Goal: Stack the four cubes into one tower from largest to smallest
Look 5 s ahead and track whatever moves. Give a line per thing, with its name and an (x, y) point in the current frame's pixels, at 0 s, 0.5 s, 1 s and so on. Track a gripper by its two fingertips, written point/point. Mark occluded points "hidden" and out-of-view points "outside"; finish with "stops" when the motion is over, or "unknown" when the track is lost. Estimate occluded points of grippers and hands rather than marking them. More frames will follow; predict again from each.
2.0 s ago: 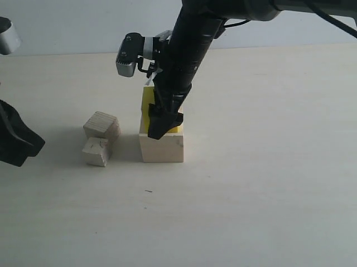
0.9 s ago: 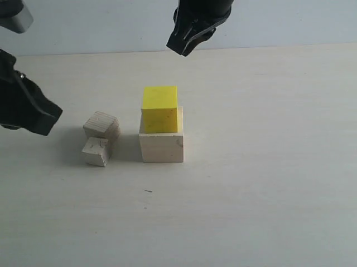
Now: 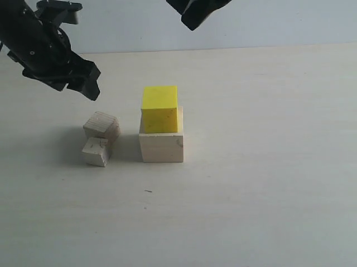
medium wooden cube: (102, 128) (102, 128) (102, 128) (102, 128) (102, 128) (102, 128) (102, 128) (102, 127) (91, 113) (74, 63) (74, 32)
robot's left gripper: (65, 88)/(97, 97) (81, 114)/(109, 123) (87, 115)/(113, 124) (89, 117)/(115, 127) (90, 121)/(116, 131) (90, 121)/(116, 131) (90, 121)/(116, 131) (92, 124)/(115, 133) (92, 122)/(112, 131) (57, 42)/(77, 47) (63, 25)/(72, 36)

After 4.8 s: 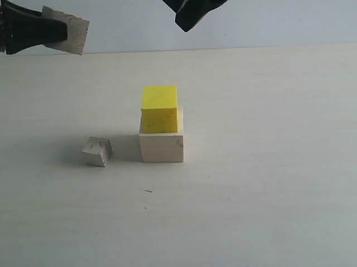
medium wooden cube: (66, 31) (86, 33) (95, 28) (108, 43) (128, 58) (146, 66) (153, 70) (157, 74) (158, 78) (157, 79) (157, 83)
robot's left gripper: (62, 23)/(70, 31) (75, 17)/(84, 30) (101, 18)/(117, 18) (98, 27)/(129, 23) (118, 58)/(150, 51) (135, 66)/(168, 63) (140, 61)/(174, 57) (144, 75)/(179, 73) (145, 79)/(181, 74) (143, 78)/(178, 74) (143, 81)/(178, 78)
robot's right gripper: (181, 26)/(181, 26) (180, 26)/(180, 26) (183, 25)/(183, 25) (186, 25)/(186, 25) (220, 17)/(220, 16) (262, 10)/(262, 10) (261, 32)/(261, 32) (260, 32)/(260, 31) (256, 31)/(256, 31) (255, 31)/(255, 31) (252, 31)/(252, 31)

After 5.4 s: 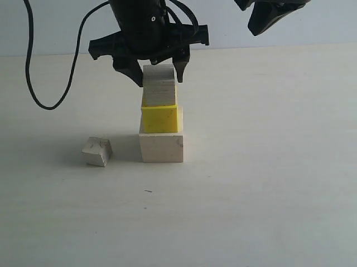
robot's left gripper: (144, 84)/(183, 79) (144, 84)/(184, 79) (141, 78)/(185, 73) (133, 59)/(182, 53) (75, 41)/(129, 42) (43, 101)/(92, 111) (27, 112)/(70, 131) (13, 114)/(57, 132) (19, 121)/(63, 136) (35, 132)/(77, 138) (51, 134)/(90, 138)
robot's right gripper: (252, 31)/(252, 31) (252, 31)/(252, 31) (251, 31)/(251, 31) (251, 31)/(251, 31) (252, 32)/(252, 32) (252, 33)/(252, 33) (250, 33)/(250, 33) (246, 33)/(246, 33) (241, 33)/(241, 33) (262, 19)/(262, 19) (318, 8)/(318, 8)

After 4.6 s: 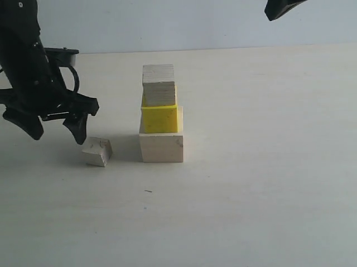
small wooden cube: (97, 152) (97, 152) (97, 152) (97, 152) (97, 152) (95, 152) (74, 106) (65, 41) (104, 16) (138, 36) (158, 49)
robot's left gripper: (41, 137)/(83, 141) (53, 133)/(93, 137) (61, 131)/(99, 134) (77, 143)/(111, 144) (82, 152)/(115, 153) (90, 152)/(112, 153) (74, 122)/(96, 126) (56, 18)/(63, 22) (106, 2)/(112, 16) (137, 19)/(142, 35) (164, 40)/(166, 59)
robot's right gripper: (270, 17)/(270, 17) (329, 0)/(329, 0) outside outside outside outside outside outside outside stops

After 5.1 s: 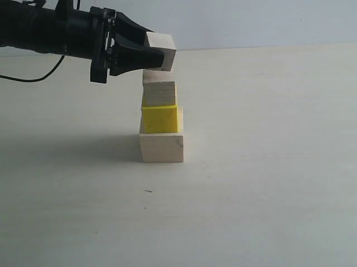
small wooden cube: (160, 51) (161, 56) (162, 57) (161, 55) (160, 57) (160, 60) (155, 61) stops
robot's left gripper: (165, 43)/(167, 61) (166, 48)/(168, 65) (166, 49)/(168, 66) (165, 47)/(167, 64) (164, 51)/(166, 69) (164, 52)/(166, 69) (164, 50)/(166, 73) (164, 44)/(167, 70) outside/(155, 11) outside outside

